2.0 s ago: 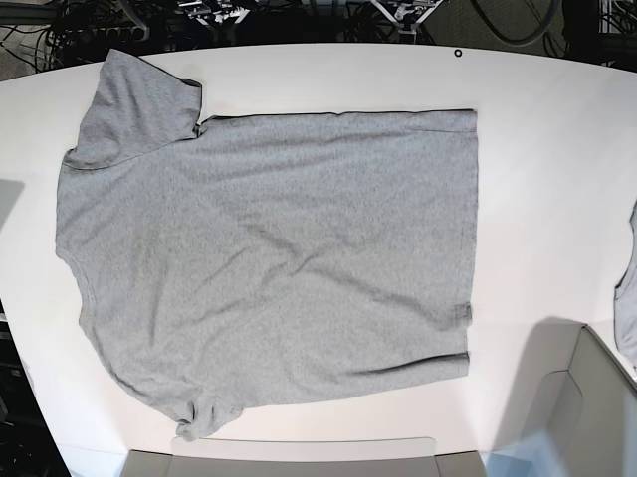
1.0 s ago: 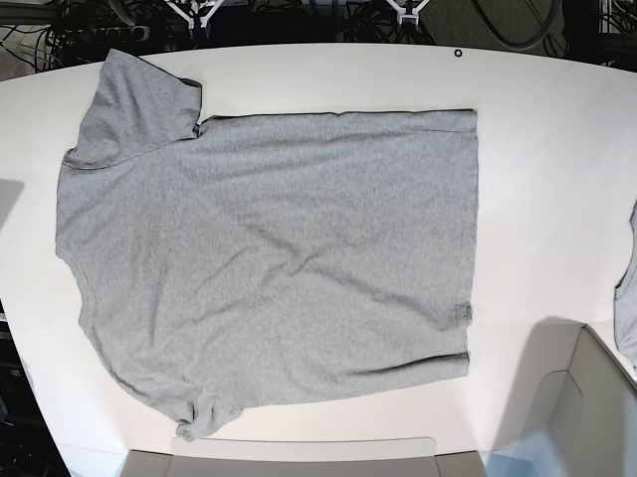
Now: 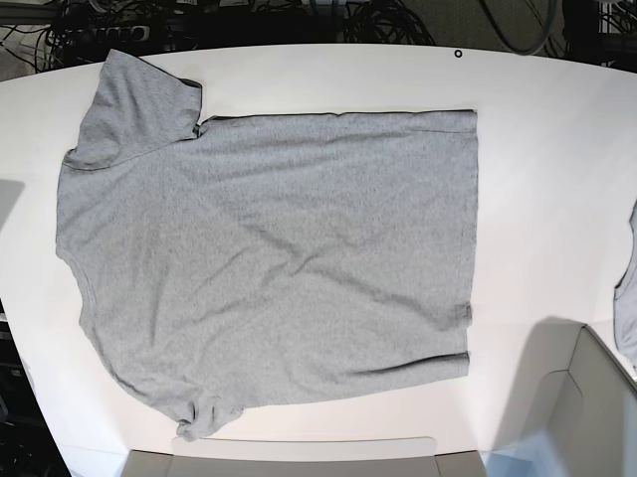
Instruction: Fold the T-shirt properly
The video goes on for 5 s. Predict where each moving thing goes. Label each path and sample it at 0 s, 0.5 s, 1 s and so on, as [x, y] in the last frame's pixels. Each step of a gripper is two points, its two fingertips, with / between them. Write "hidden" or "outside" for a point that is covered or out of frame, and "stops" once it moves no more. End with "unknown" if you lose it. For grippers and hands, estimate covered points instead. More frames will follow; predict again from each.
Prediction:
robot's left gripper: outside outside [481, 26]/[469, 26] [481, 24]/[469, 24] [482, 25]/[470, 24] [479, 29]/[468, 29] [461, 97]/[441, 100] [497, 114]/[483, 121] [471, 133]/[456, 137] [439, 144]/[423, 145] [408, 119]/[395, 121]
robot's right gripper: outside outside [100, 29]/[98, 28] [73, 100]/[63, 93] [90, 106]/[80, 99] [131, 106]/[121, 99] [140, 103]/[130, 98] stops

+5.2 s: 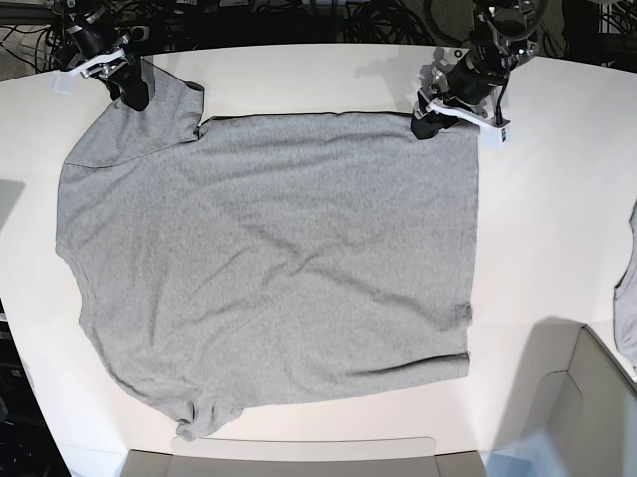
grey T-shirt: [261, 252] [261, 252] [261, 252] [272, 229] [279, 225] [282, 234] [282, 250] [282, 264] [283, 269] stops
robot's left gripper: [411, 122]/[398, 124] [444, 123]/[431, 127] [434, 128]/[433, 128] [457, 95]/[457, 95] [462, 106]/[461, 106] [470, 155]/[469, 155] [460, 210]/[460, 210] [460, 248]/[460, 249] [446, 270]/[446, 271] [450, 277]/[444, 282] [451, 262]/[446, 265]
robot's right gripper: [139, 102]/[129, 97] [139, 102]/[129, 97] [132, 96]/[131, 96] [108, 77]/[107, 77] [105, 90]/[104, 90] [96, 132]/[95, 132] [88, 186]/[87, 186] [105, 217]/[104, 217] [114, 237]/[113, 237] [127, 249]/[117, 249] [100, 242]/[82, 241]

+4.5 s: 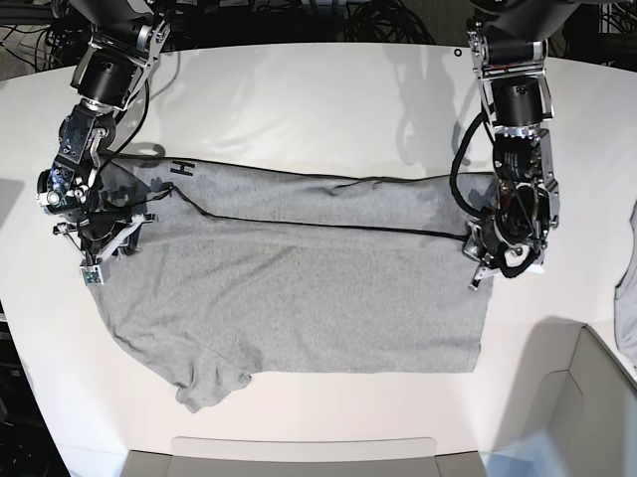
grey T-shirt: [284, 270] [284, 270] [283, 270] [280, 269] [277, 268] [276, 267] [276, 267] [276, 267] [276, 267] [276, 267] [284, 252]
robot's left gripper: [450, 277]/[444, 282] [451, 262]/[446, 265] [440, 222]/[440, 222] [461, 180]/[461, 181] [493, 133]/[493, 134] [451, 214]/[451, 214] [413, 193]/[413, 193] [452, 218]/[434, 220] [448, 195]/[431, 198] [416, 186]/[413, 186] [455, 177]/[452, 178]
robot's right gripper: [127, 249]/[117, 249] [100, 242]/[82, 241] [106, 197]/[106, 197] [97, 185]/[97, 185] [104, 175]/[104, 175] [105, 175]/[105, 175] [104, 175]/[104, 175] [104, 175]/[104, 175] [104, 175]/[104, 175] [104, 174]/[104, 174] [109, 162]/[109, 162]

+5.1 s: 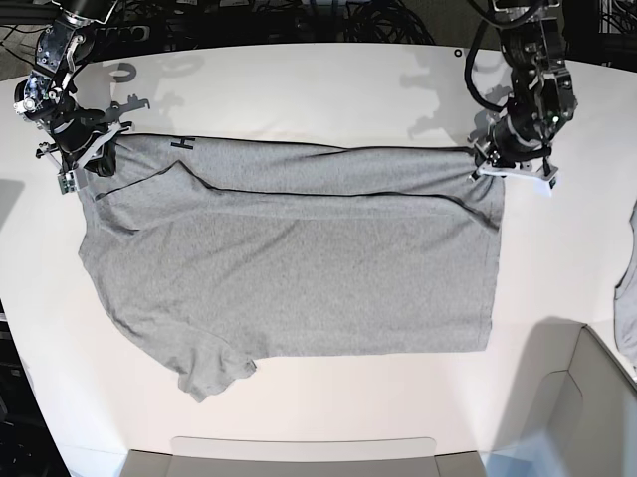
grey T-shirt: [287, 248] [296, 215] [300, 201] [301, 200] [300, 200] [300, 200] [300, 200] [300, 200] [300, 200] [281, 187] [277, 180]
robot's left gripper: [461, 167]/[458, 168] [497, 111]/[494, 111] [511, 88]/[508, 88] [514, 87]/[504, 87] [517, 108]/[506, 107] [514, 143]/[503, 141] [502, 181]/[490, 179] [456, 232]/[444, 229] [424, 240]/[414, 239] [435, 168]/[433, 168] [457, 183]/[456, 182]
robot's right gripper: [109, 160]/[109, 160] [107, 132]/[107, 132] [107, 130]/[107, 130] [111, 142]/[111, 142] [111, 144]/[111, 144] [104, 150]/[104, 150] [75, 190]/[75, 190] [91, 260]/[76, 261] [160, 255]/[147, 259] [126, 219]/[113, 223] [118, 248]/[104, 252]

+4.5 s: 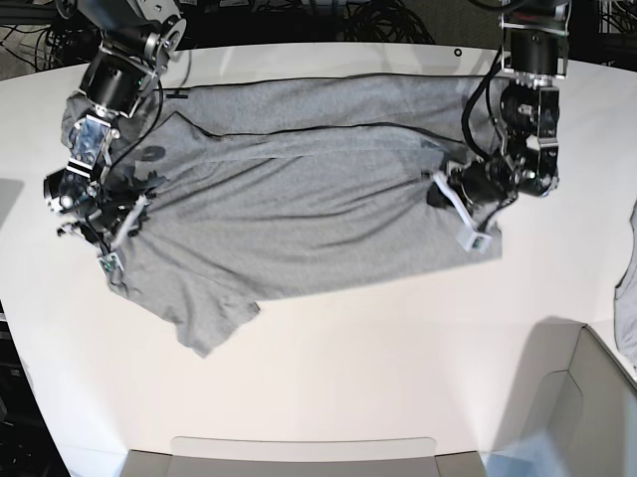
grey T-shirt: [281, 187] [277, 180] [274, 174] stops
robot's left gripper: [435, 168]/[433, 168] [457, 183]/[456, 182] [465, 209]/[454, 206] [459, 206]/[448, 204] [460, 207]/[450, 205] [461, 207]/[450, 205] [479, 238]/[458, 235] [477, 209]/[458, 208] [461, 204]/[442, 199] [439, 217]/[421, 213] [428, 222]/[426, 221]
robot's right gripper: [126, 219]/[113, 223] [118, 248]/[104, 252] [110, 294]/[87, 299] [163, 332]/[142, 337] [162, 316]/[142, 320] [169, 299]/[149, 301] [171, 298]/[151, 300] [170, 297]/[150, 299] [171, 297]/[151, 299] [171, 297]/[152, 299] [164, 300]/[162, 300]

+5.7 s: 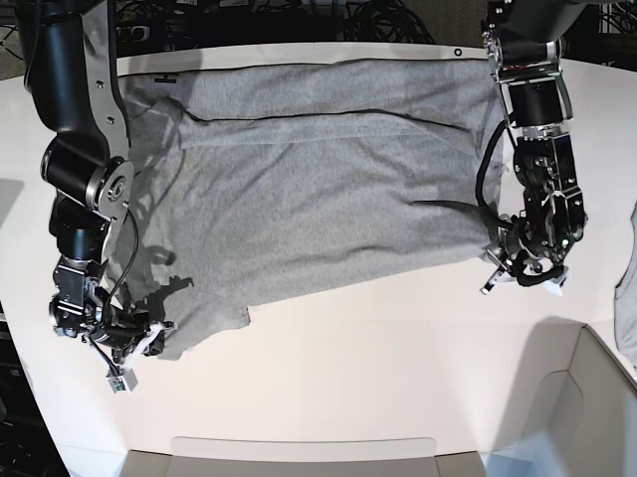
grey T-shirt: [277, 185] [269, 171] [266, 155] [267, 148] [267, 143] [267, 134] stops
robot's left gripper: [454, 269]/[451, 269] [457, 237]/[455, 236] [453, 204]/[451, 203] [450, 168]/[448, 167] [448, 160]/[446, 159] [447, 149]/[445, 148] [475, 151]/[458, 145] [464, 154]/[444, 142] [473, 141]/[454, 129] [469, 142]/[449, 128] [447, 127]/[428, 112]
robot's right gripper: [150, 345]/[148, 345] [121, 303]/[120, 304] [95, 248]/[93, 249] [98, 193]/[97, 194] [106, 155]/[104, 156] [89, 132]/[87, 133] [92, 130]/[90, 131] [104, 134]/[103, 134] stops

